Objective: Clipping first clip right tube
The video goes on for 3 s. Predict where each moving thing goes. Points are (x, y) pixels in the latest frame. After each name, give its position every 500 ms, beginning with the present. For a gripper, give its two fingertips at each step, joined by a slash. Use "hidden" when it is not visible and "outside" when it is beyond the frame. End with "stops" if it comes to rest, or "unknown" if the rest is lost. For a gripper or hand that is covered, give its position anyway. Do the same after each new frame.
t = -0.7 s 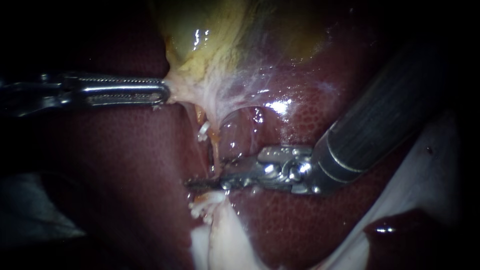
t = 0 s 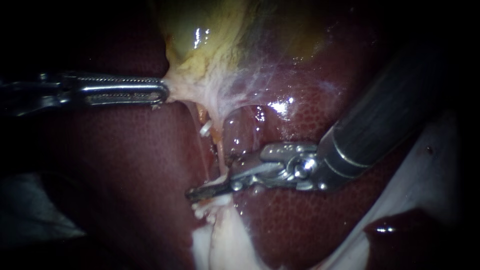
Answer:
white surgical clip: (220, 178) (232, 167) (234, 177) (226, 184) (212, 191) (208, 199) (207, 203)
thin pink tube: (222, 160) (224, 161) (225, 163) (222, 164) (215, 164) (214, 166) (215, 168)
right gripper: (187, 196)/(228, 159) (207, 191)/(215, 154) (203, 203)/(215, 166) (196, 210)/(204, 175) (186, 214)/(186, 182) (182, 223)/(180, 191) (181, 227)/(179, 197)

